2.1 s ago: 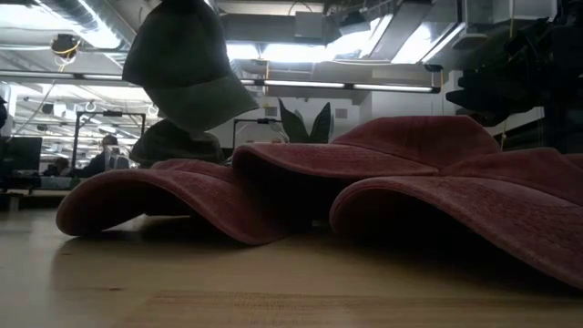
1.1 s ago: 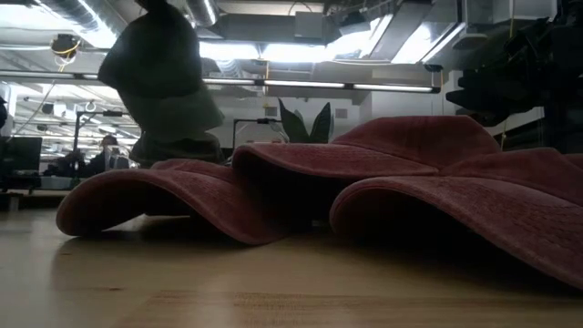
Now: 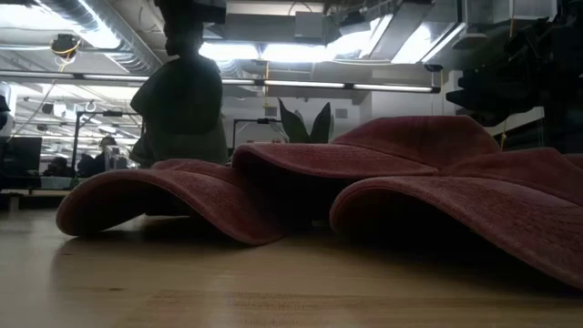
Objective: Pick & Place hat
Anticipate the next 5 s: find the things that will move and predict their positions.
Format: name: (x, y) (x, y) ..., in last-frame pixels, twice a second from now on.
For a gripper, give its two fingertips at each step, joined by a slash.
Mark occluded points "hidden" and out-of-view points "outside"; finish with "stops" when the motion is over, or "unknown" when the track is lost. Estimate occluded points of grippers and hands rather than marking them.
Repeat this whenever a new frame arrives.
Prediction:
green baseball cap: (181, 115) (175, 133) (174, 147) (174, 153) (177, 150) (181, 148) (186, 150) (188, 154) (184, 157) (171, 160) (170, 161)
robot's left gripper: (200, 71)/(200, 72) (194, 95)/(194, 96) (191, 113)/(192, 114) (189, 128)/(189, 129) (190, 134)/(191, 136) (188, 117)/(192, 125) (202, 76)/(208, 82) (212, 88)/(216, 90) (200, 125)/(200, 125) (160, 138)/(160, 138) (158, 122)/(158, 122)

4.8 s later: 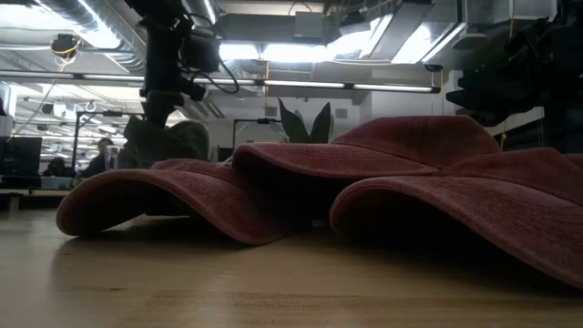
robot's left gripper: (159, 136)/(159, 136) (167, 89)/(167, 89) (189, 57)/(189, 57) (190, 76)/(190, 76) (163, 100)/(163, 100) (151, 77)/(151, 77) (137, 63)/(136, 63) stops
robot's right gripper: (455, 86)/(445, 98) (455, 86)/(445, 98) (455, 86)/(445, 99) (455, 86)/(445, 98) (455, 86)/(445, 98) (455, 86)/(445, 98) (455, 86)/(445, 99) (455, 86)/(445, 99) (455, 86)/(445, 99) (455, 86)/(445, 99) (458, 43)/(448, 70)

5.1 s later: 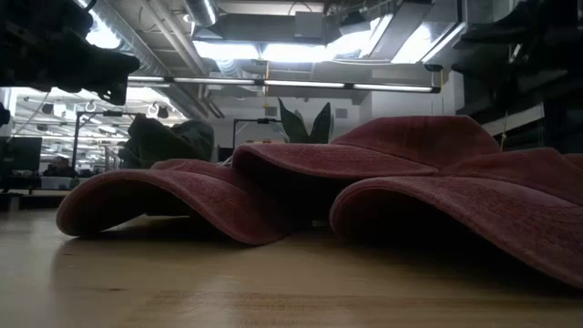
red baseball cap: (187, 200) (187, 200) (187, 200) (187, 200) (187, 200) (183, 201) (191, 201) (196, 180) (196, 158) (209, 109) (281, 80)
red baseball cap: (375, 169) (375, 169) (375, 169) (375, 169) (375, 171) (382, 174) (391, 175) (385, 156) (380, 146) (387, 151) (377, 168)
red baseball cap: (485, 211) (485, 211) (485, 211) (485, 211) (485, 211) (493, 210) (500, 210) (491, 209) (484, 209) (486, 209) (490, 209)
robot's right gripper: (455, 46)/(448, 71) (402, 66)/(402, 78) (344, 44)/(336, 53) (257, 124)/(258, 121) (232, 176)/(237, 169) (246, 213)/(251, 208) (248, 211)/(248, 210) (239, 139)/(239, 139) (242, 56)/(242, 57) (239, 18)/(239, 19) outside

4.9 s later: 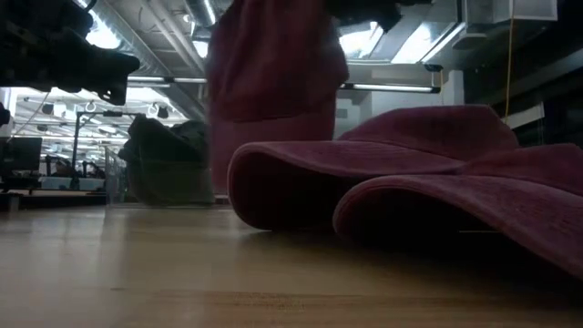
red baseball cap: (275, 91) (302, 36) (319, 80) (336, 124) (342, 148) (341, 160) (341, 162) (341, 161) (341, 160) (341, 137) (341, 107)
robot's right gripper: outside outside outside (327, 51)/(327, 53) (357, 138)/(357, 139) (346, 112)/(348, 119) (330, 128)/(334, 131) (338, 144)/(341, 148) (334, 137)/(335, 138) (318, 97)/(317, 98) (328, 47)/(327, 47)

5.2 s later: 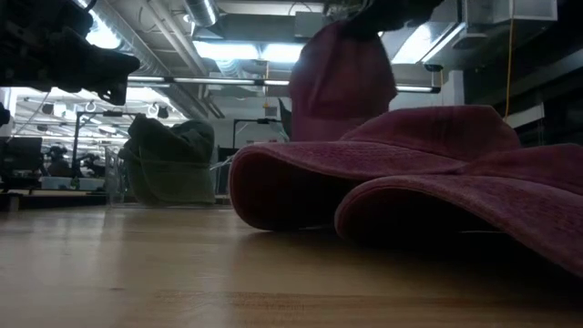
red baseball cap: (341, 96) (370, 93) (391, 106) (409, 117) (429, 126) (435, 136) (438, 153) hidden (447, 149) hidden hidden
robot's right gripper: (340, 30)/(340, 30) (371, 35)/(370, 35) (385, 50)/(384, 49) (395, 47)/(395, 46) (414, 70)/(413, 68) (417, 83)/(416, 81) (425, 106)/(424, 104) (431, 106)/(429, 105) (431, 95)/(429, 94) (424, 120)/(422, 119) (421, 126)/(419, 124)

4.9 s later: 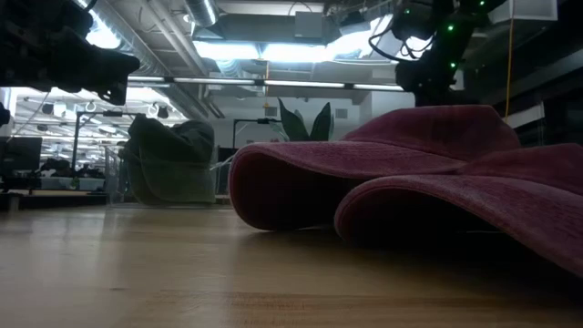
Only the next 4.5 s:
robot's right gripper: (418, 122)/(417, 121) (425, 139)/(423, 136) (413, 131)/(413, 130) (410, 107)/(409, 106) (426, 121)/(425, 120) (438, 123)/(439, 117) (434, 120)/(439, 107) (399, 107)/(404, 100) (386, 85)/(388, 96) (412, 85)/(405, 104)

